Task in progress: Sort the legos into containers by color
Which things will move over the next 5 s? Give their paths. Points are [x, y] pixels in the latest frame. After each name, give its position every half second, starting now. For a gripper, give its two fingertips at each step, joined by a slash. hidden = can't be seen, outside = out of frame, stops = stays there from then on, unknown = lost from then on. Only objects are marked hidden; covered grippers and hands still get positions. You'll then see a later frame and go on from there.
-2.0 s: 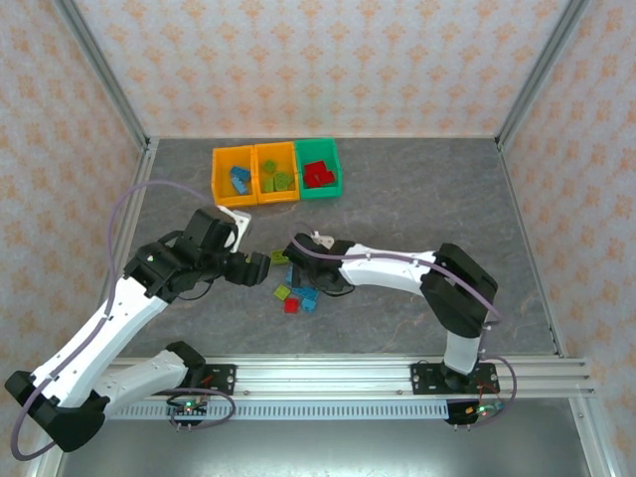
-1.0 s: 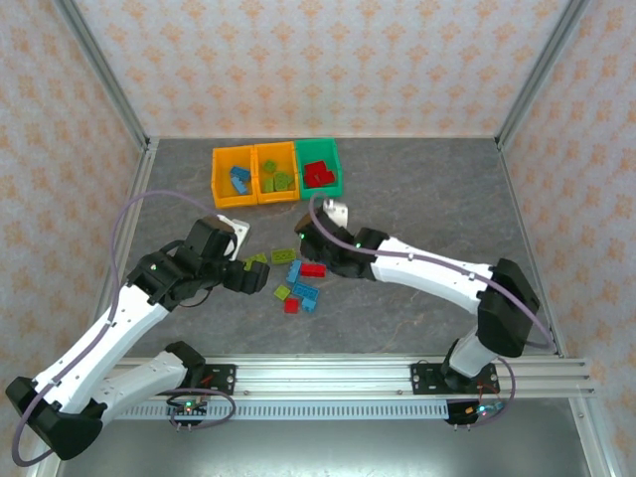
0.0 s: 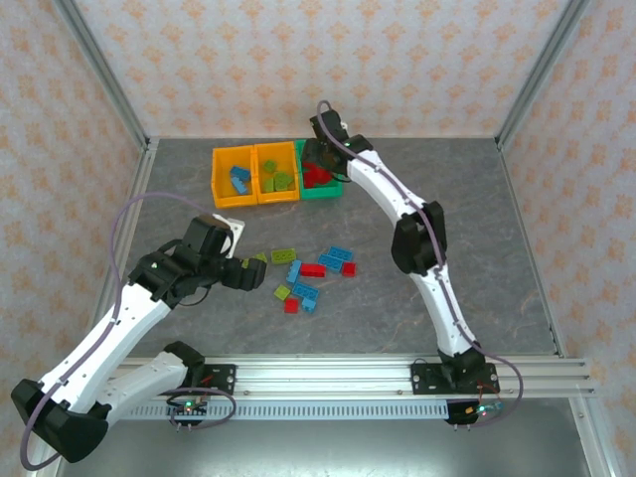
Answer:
narrow blue lego brick: [294, 271] [294, 271] hidden hidden hidden hidden hidden hidden [228, 178] stops
robot's left gripper: [222, 257]/[259, 268] [261, 260]/[287, 264] [283, 273]/[299, 276] [288, 262]/[293, 263] [239, 177]/[244, 176] [222, 166]/[240, 162] [293, 245]/[309, 247] [299, 306]/[317, 313] [299, 300]/[315, 307] [308, 300]/[318, 305] [272, 238]/[283, 238]
robot's right gripper: [309, 154]/[328, 160] [337, 205]/[361, 207] [348, 239]/[372, 241] [344, 241]/[368, 244] [346, 240]/[369, 243] [352, 242]/[376, 245] stops

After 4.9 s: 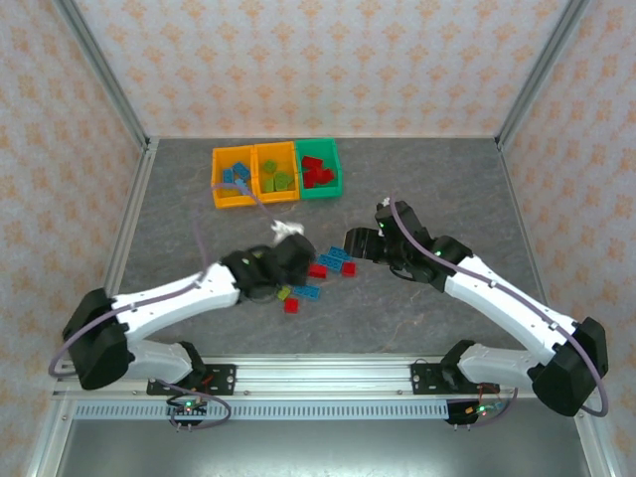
long green lego brick: hidden hidden [283, 255] [283, 255] hidden hidden hidden hidden [281, 181] hidden hidden
robot's left gripper: [291, 261]/[302, 263] [222, 180]/[231, 176] [226, 170]/[241, 163] [231, 216]/[253, 215] [204, 240]/[238, 247] [191, 246]/[233, 254] [185, 248]/[228, 254] [184, 249]/[226, 254] [170, 249]/[215, 252] [180, 258]/[222, 263] [183, 257]/[224, 263]
robot's right gripper: [350, 240]/[376, 244] [351, 241]/[376, 245] [341, 245]/[368, 247] [281, 253]/[312, 247] [274, 260]/[297, 253] [277, 229]/[296, 224] [266, 157]/[284, 153] [265, 172]/[289, 161] [243, 238]/[271, 227] [240, 266]/[267, 252] [249, 263]/[266, 255]

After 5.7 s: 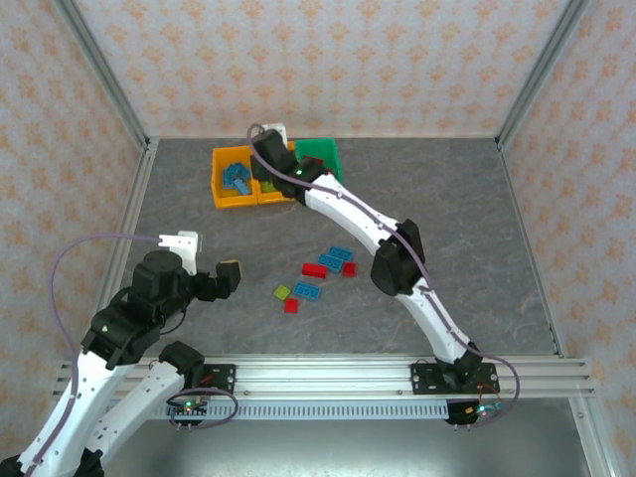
long blue lego brick: [306, 291] [306, 291] [306, 291] hidden hidden hidden hidden hidden hidden [236, 174] [236, 174]
robot's left gripper: [196, 259]/[234, 262] [208, 261]/[245, 260] [257, 277]/[291, 282] [291, 282]/[318, 293] [303, 285]/[322, 292] [302, 286]/[321, 294] [263, 209]/[285, 209] [227, 157]/[249, 151] [230, 163]/[258, 155] [321, 233]/[349, 240] [331, 240]/[361, 249]
robot's right gripper: [259, 163]/[279, 160] [260, 159]/[288, 152] [312, 196]/[346, 192] [356, 245]/[390, 247] [360, 245]/[394, 249] [357, 247]/[391, 251] [347, 254]/[378, 257] [345, 253]/[376, 256] [350, 247]/[382, 253] [387, 226]/[417, 241] [394, 236]/[425, 252]

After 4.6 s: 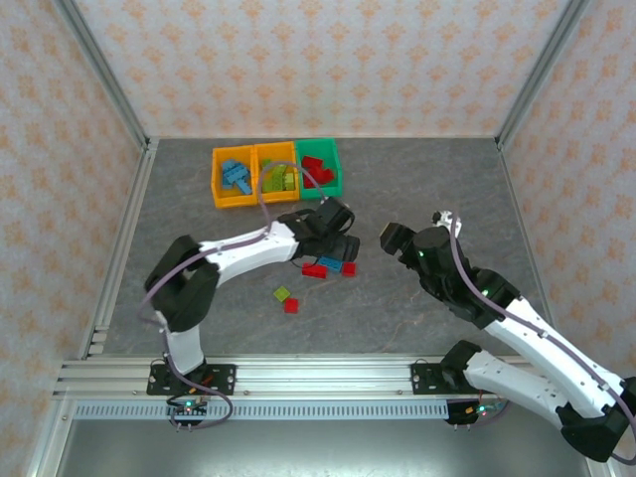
long blue lego brick: hidden hidden hidden hidden [230, 174] [233, 192] stops
robot's left gripper: [323, 240]/[351, 247] [330, 242]/[359, 251] [331, 248]/[352, 255] [307, 209]/[328, 212] [223, 152]/[245, 147] [214, 172]/[243, 162] [225, 195]/[264, 197] [207, 249]/[246, 257] [209, 255]/[247, 263] [216, 259]/[252, 267] [211, 258]/[248, 266]
robot's right gripper: [391, 229]/[422, 244] [394, 236]/[425, 252] [394, 236]/[425, 252] [372, 242]/[401, 252] [363, 246]/[393, 254] [360, 246]/[391, 253] [300, 269]/[330, 263] [272, 300]/[292, 288] [284, 289]/[293, 285] [268, 202]/[277, 200] [271, 160]/[285, 157]

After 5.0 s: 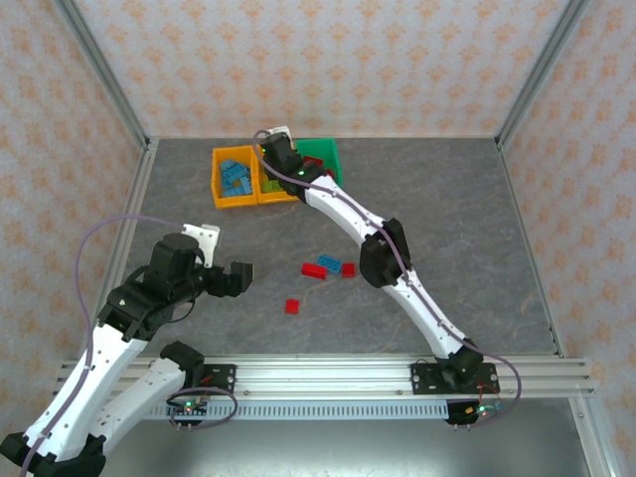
long red lego brick: [314, 270] [314, 270] [314, 270] [313, 271] [311, 272] hidden [304, 240] hidden hidden [313, 159] [313, 159]
robot's right gripper: [271, 159]/[285, 156] [277, 165]/[298, 159] [321, 256]/[342, 244] [304, 266]/[319, 254] [297, 277]/[309, 267] [299, 284]/[307, 278] [307, 216]/[316, 213] [306, 160]/[320, 158] [311, 164]/[331, 160] [354, 257]/[378, 255] [342, 268]/[359, 266]

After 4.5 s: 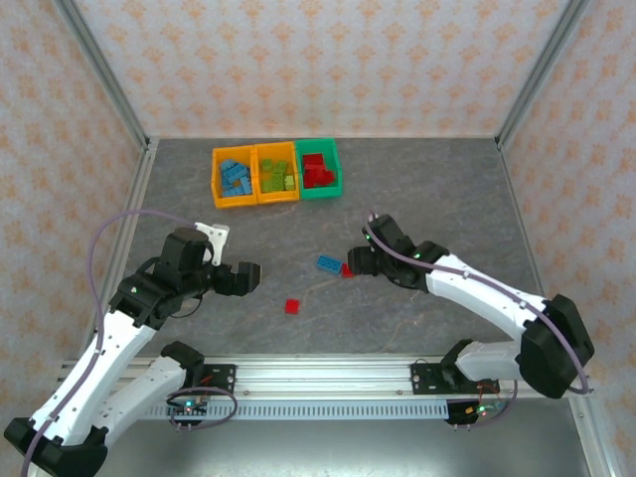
small red lego brick: [349, 269] hidden hidden hidden hidden hidden hidden hidden [314, 152] stops
robot's right gripper: [354, 258]/[378, 256] [342, 268]/[359, 265] [342, 267]/[360, 264] [337, 253]/[352, 252] [341, 257]/[357, 256] [344, 243]/[352, 242] [316, 170]/[324, 169] [303, 149]/[320, 146] [308, 216]/[328, 216] [286, 295]/[309, 294] [296, 299]/[307, 299]

